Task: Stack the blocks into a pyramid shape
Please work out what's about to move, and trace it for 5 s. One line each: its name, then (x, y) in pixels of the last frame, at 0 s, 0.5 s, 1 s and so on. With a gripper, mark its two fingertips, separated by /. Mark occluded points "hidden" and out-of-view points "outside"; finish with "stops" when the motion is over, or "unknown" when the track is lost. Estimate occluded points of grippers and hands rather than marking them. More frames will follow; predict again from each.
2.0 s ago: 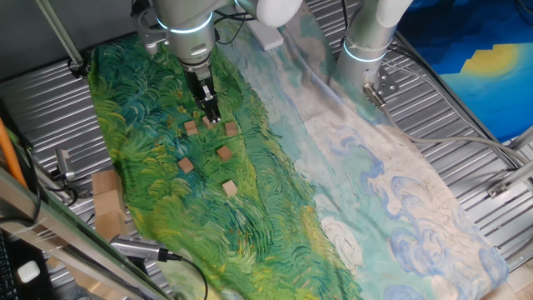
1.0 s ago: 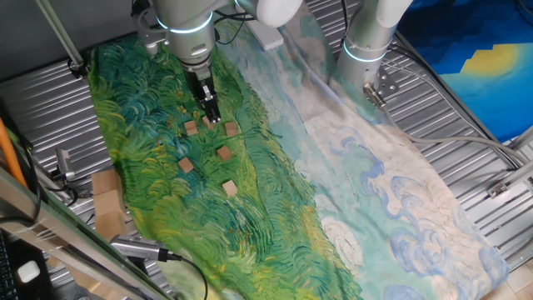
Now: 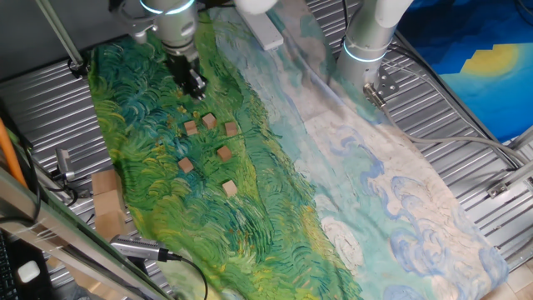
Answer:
gripper: (197, 101)/(187, 92) (184, 95)/(183, 95) (186, 110)/(186, 110) (197, 122)/(197, 122) (207, 133)/(202, 131) (221, 142)/(200, 136) (232, 143)/(202, 130) (227, 135)/(202, 125) (219, 120)/(194, 112) stops

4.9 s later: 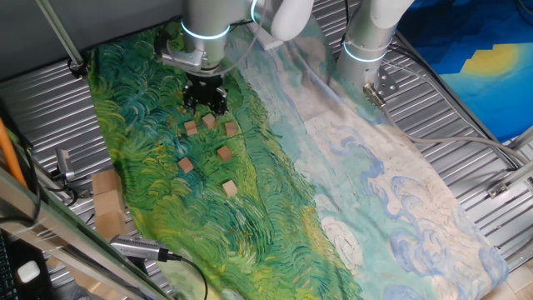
gripper: (216, 119)/(196, 114) (216, 119)/(196, 113) (216, 119)/(197, 112) (215, 119)/(197, 113) (214, 119)/(196, 112) (209, 110)/(197, 103) (199, 105)/(190, 98) (200, 110)/(188, 99) (203, 118)/(191, 107) (205, 125)/(194, 113) (208, 124)/(196, 113)

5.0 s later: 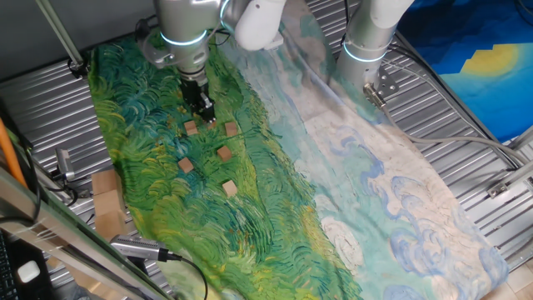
gripper: (207, 124)/(196, 113) (211, 123)/(198, 112) (211, 123)/(197, 113) (210, 122)/(198, 111) (208, 116)/(201, 107) (208, 117)/(201, 106) (207, 125)/(201, 112) (210, 128)/(203, 115) stops

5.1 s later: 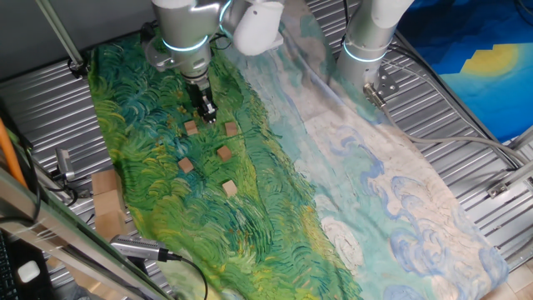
small wooden cube: (209, 120) (207, 118) (200, 117) (190, 115) (185, 111) (182, 111) (183, 114) (183, 116) stops
gripper: (209, 123)/(205, 117) (208, 121)/(203, 115) (200, 121)/(196, 115) (189, 119)/(185, 112) (185, 115)/(180, 109) (183, 116)/(178, 110) (183, 120)/(179, 114) (184, 122)/(181, 116) stops

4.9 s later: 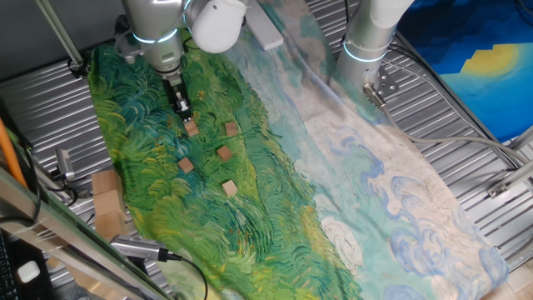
gripper: (187, 122)/(183, 116) (187, 122)/(183, 116) (188, 124)/(182, 114) (185, 114)/(178, 105) (177, 103)/(176, 102) (175, 107)/(175, 107) (178, 111)/(178, 111) (182, 115)/(182, 115) (183, 117)/(183, 117) (182, 113)/(182, 113) (177, 114)/(177, 114)

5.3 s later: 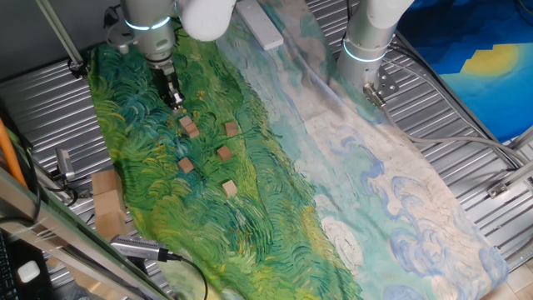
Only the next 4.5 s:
gripper: (175, 113)/(175, 113) (181, 108)/(181, 108) (192, 117)/(192, 117) (203, 124)/(203, 124) (203, 124)/(203, 124) (202, 124)/(202, 124) (202, 123)/(202, 123) (210, 125)/(201, 125) (236, 128)/(216, 127) (246, 127)/(220, 126)

